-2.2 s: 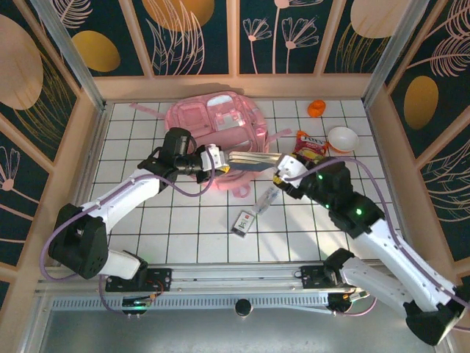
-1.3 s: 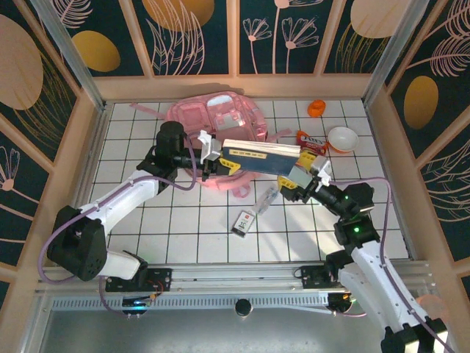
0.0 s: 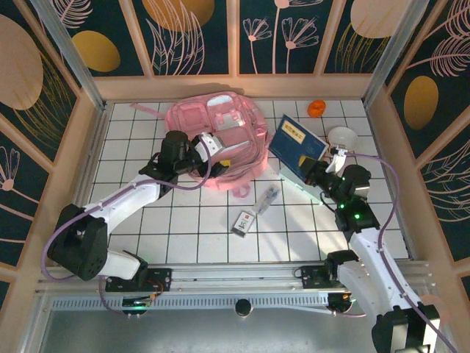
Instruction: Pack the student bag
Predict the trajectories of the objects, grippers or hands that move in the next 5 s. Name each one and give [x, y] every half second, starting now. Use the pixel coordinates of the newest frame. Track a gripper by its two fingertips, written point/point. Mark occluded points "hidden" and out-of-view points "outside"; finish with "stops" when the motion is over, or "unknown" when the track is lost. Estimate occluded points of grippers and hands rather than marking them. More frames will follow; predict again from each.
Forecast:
pink backpack: [217, 140] [217, 140] [217, 140] [214, 139] [214, 144] [214, 148] stops
dark blue book: [298, 148] [303, 155] [303, 156] [304, 154] [293, 157] [281, 159] [269, 162] [255, 160] [241, 159] [230, 157] hidden
robot's left gripper: [216, 142]/[228, 161] [212, 152]/[223, 171] [218, 146]/[230, 165] [220, 153]/[221, 154] [209, 148]/[209, 148] [213, 132]/[213, 132] [217, 131]/[217, 131] [220, 129]/[220, 129] [220, 128]/[220, 128] [218, 127]/[218, 127] [216, 127]/[216, 127]
robot's right gripper: [302, 157]/[303, 157] [307, 164]/[309, 165] [307, 164]/[308, 165] [308, 162]/[309, 163] [307, 160]/[308, 161] [299, 166]/[300, 168] [273, 168]/[274, 170] [248, 160]/[248, 162] [230, 152]/[230, 154] [234, 157]/[238, 171] [246, 157]/[258, 176]

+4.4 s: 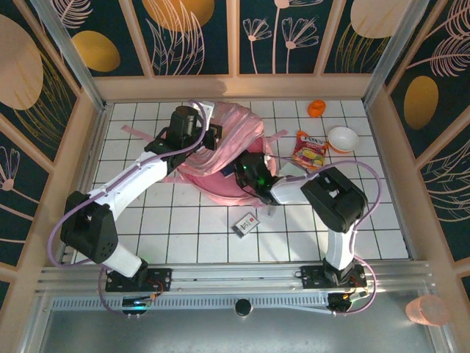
pink backpack: [217, 153] [215, 151] [212, 150] [210, 148] [207, 146] [205, 145] [206, 141] [212, 134] [217, 135] stops
robot's left gripper: [219, 127]/[219, 127] [216, 126]/[216, 126] [218, 146]/[218, 146] [221, 161]/[229, 168] [174, 133]/[197, 137] [160, 157]/[180, 151] [166, 157]/[184, 153] [171, 154]/[188, 156] [175, 163]/[187, 165] [190, 167]/[195, 168] [194, 168]/[195, 168]
robot's right gripper: [231, 156]/[235, 169] [242, 156]/[252, 176] [274, 151]/[288, 168] [271, 151]/[293, 159] [237, 163]/[255, 145] [228, 193]/[232, 170] [227, 178]/[227, 177] [242, 138]/[242, 137] [245, 130]/[245, 130] [245, 129]/[245, 129] [246, 119]/[246, 119]

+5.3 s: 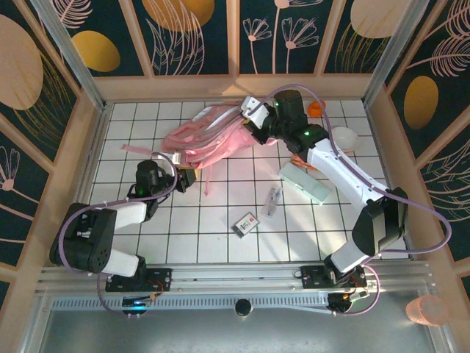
pink backpack: [215, 135] [214, 134] [210, 133] [212, 134] [214, 135] [214, 135] [212, 135] [209, 135] [212, 139] [212, 140] [205, 140]
robot's left gripper: [193, 170]/[197, 170] [195, 173]/[195, 173] [203, 167]/[203, 167] [181, 177]/[195, 179] [184, 170]/[197, 172] [193, 169]/[193, 169] [198, 169]/[198, 169] [195, 163]/[195, 163] [197, 159]/[197, 159] [211, 171]/[211, 171] [220, 164]/[220, 164]
robot's right gripper: [244, 120]/[244, 120] [243, 121]/[243, 120] [239, 131]/[239, 131] [243, 125]/[243, 125] [243, 126]/[243, 126] [244, 126]/[244, 126] [239, 127]/[239, 127] [248, 130]/[248, 130] [241, 150]/[241, 150] [242, 146]/[242, 146] [230, 149]/[230, 149]

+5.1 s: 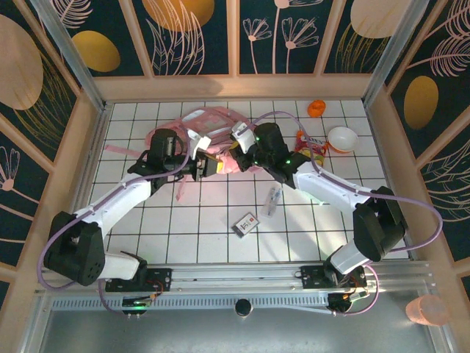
pink backpack: [203, 140] [209, 142] [216, 144] [222, 147] [221, 149] [217, 150] [216, 150] [217, 150] [217, 150] [215, 149] [210, 145]
robot's left gripper: [222, 164]/[222, 164] [203, 154]/[214, 172] [195, 141]/[205, 166] [211, 157]/[212, 163] [208, 163]/[209, 164] [210, 159]/[211, 160] [210, 158]/[212, 159] [211, 158]/[212, 159] [211, 160]/[212, 161] [200, 160]/[208, 170] [177, 175]/[192, 174]
robot's right gripper: [230, 149]/[230, 149] [234, 154]/[234, 154] [237, 165]/[237, 165] [240, 161]/[240, 161] [249, 146]/[255, 137] [231, 149]/[240, 146] [217, 158]/[228, 155] [226, 155]/[232, 154] [233, 156]/[233, 156] [245, 163]/[245, 163] [224, 177]/[224, 177]

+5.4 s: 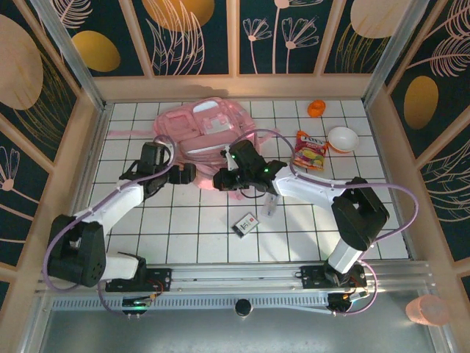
pink backpack: [206, 143] [207, 146] [206, 149] [204, 150] [204, 154] [203, 156] [201, 158] [201, 157] [201, 156] [202, 154] [203, 159]
robot's left gripper: [168, 168]/[192, 169] [191, 164]/[199, 184] [199, 178]/[199, 178] [194, 176]/[196, 182] [206, 176]/[208, 191] [207, 183]/[207, 183] [196, 186]/[196, 186] [195, 171]/[200, 194] [195, 174]/[199, 194] [194, 153]/[194, 153] [194, 144]/[194, 144]
robot's right gripper: [214, 184]/[214, 184] [205, 185]/[205, 185] [213, 182]/[213, 182] [232, 179]/[232, 179] [213, 190]/[213, 190] [229, 180]/[229, 180] [248, 170]/[248, 170] [242, 175]/[250, 174] [237, 177]/[245, 174] [243, 180]/[251, 174] [231, 181]/[240, 172]

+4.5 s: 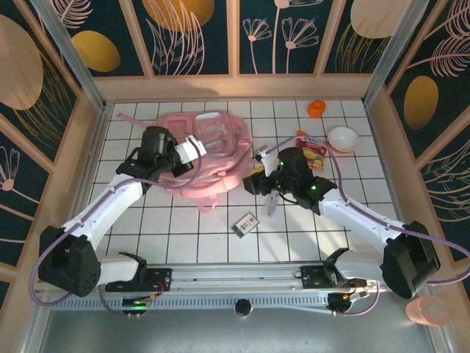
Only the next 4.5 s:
robot's left gripper: [194, 152]/[194, 152] [194, 144]/[194, 144] [195, 144]/[195, 144] [197, 145]/[197, 145] [199, 147]/[199, 147] [200, 148]/[200, 148] [204, 147]/[204, 147] [201, 142]/[209, 164] [208, 158]/[209, 160] [207, 157]/[208, 159]
robot's right gripper: [242, 180]/[251, 174] [231, 180]/[239, 172] [228, 180]/[237, 173] [227, 171]/[239, 152] [220, 163]/[225, 138] [224, 167]/[225, 142] [224, 156]/[224, 156] [220, 156]/[220, 155] [218, 158]/[218, 153] [233, 174]/[241, 167]

